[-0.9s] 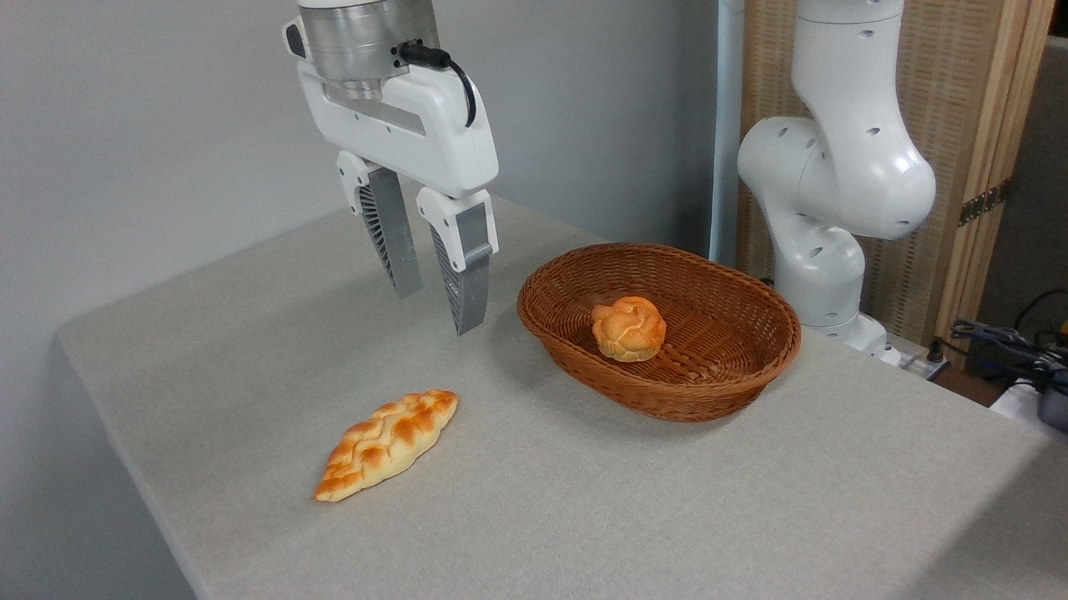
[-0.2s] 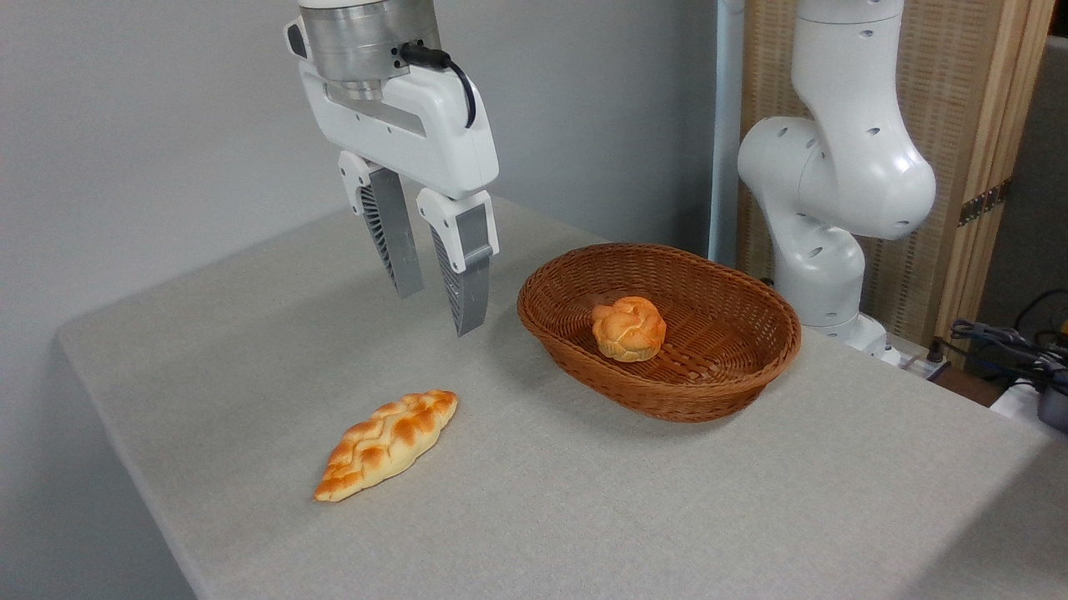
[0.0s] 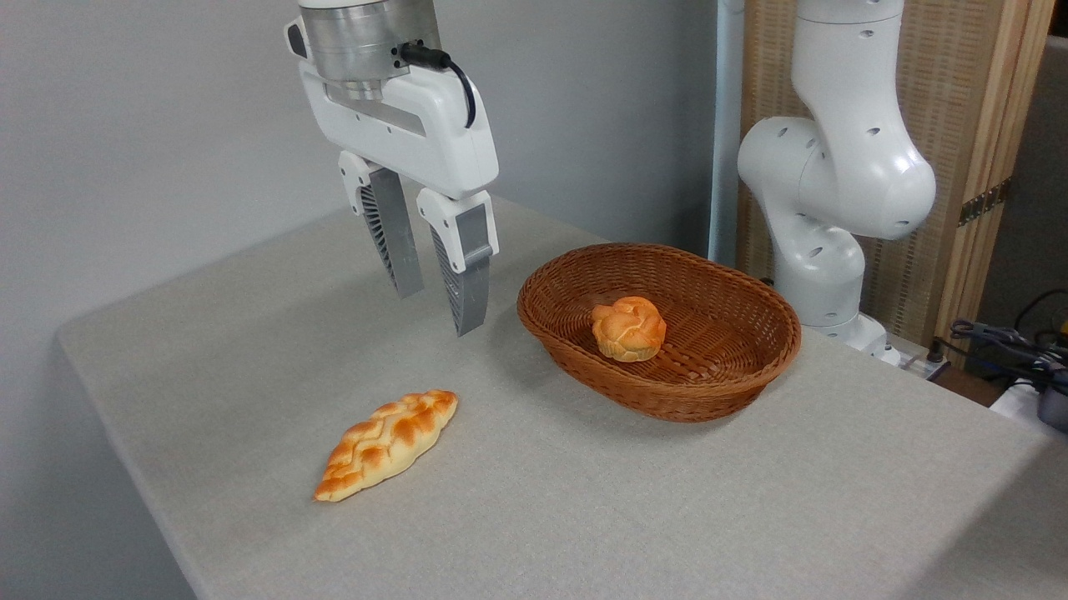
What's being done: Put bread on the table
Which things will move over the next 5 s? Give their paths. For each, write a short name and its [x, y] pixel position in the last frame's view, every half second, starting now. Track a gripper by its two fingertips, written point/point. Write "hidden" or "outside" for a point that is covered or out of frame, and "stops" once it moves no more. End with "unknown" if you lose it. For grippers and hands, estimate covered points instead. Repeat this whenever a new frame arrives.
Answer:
round knotted bread roll: [629, 328] [629, 328] [629, 328] [629, 328] [629, 328] [628, 328] [625, 325] [623, 324] [624, 327] [622, 323] [612, 294]
robot gripper: [411, 293]/[469, 330] [412, 293]/[471, 330] [496, 280]/[554, 318] [577, 287]/[631, 321] [606, 298]/[653, 332] [612, 303]/[657, 336] [611, 309]/[653, 342] [612, 315]/[649, 344] [614, 319]/[644, 342] [617, 317]/[634, 329] [608, 287]/[624, 297]

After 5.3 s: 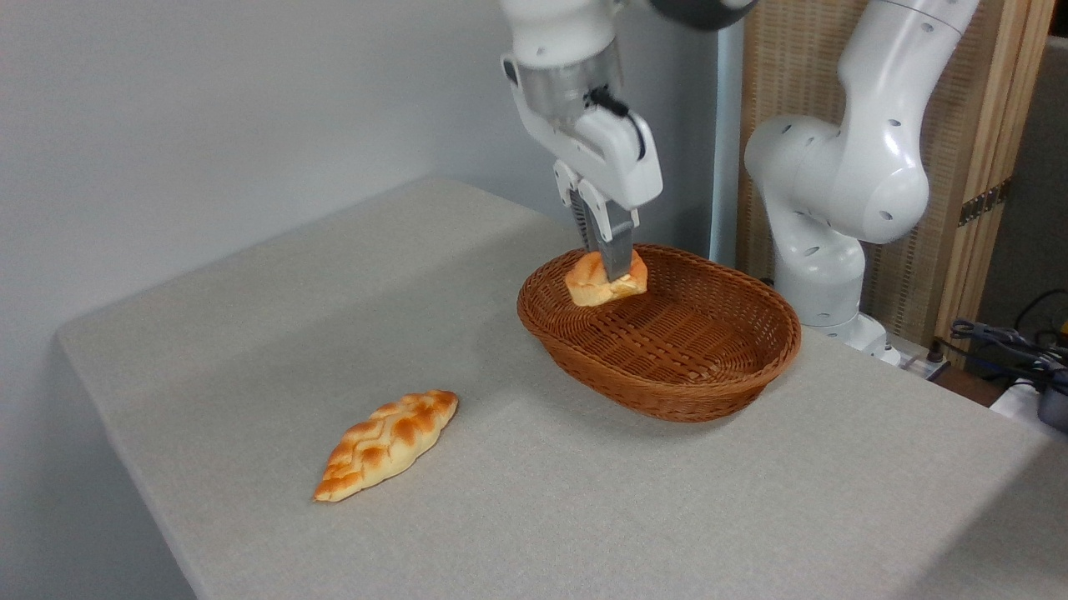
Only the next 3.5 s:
round knotted bread roll: [606, 277] [499, 388] [486, 443] [489, 465] [493, 486] [494, 495] stops
robot gripper: [602, 268]/[617, 278] [496, 377]/[514, 390] [482, 433]/[502, 450] [461, 369]/[499, 395] [441, 304]/[495, 340] [419, 280]/[480, 320] [410, 284]/[469, 324] [407, 282]/[466, 322]

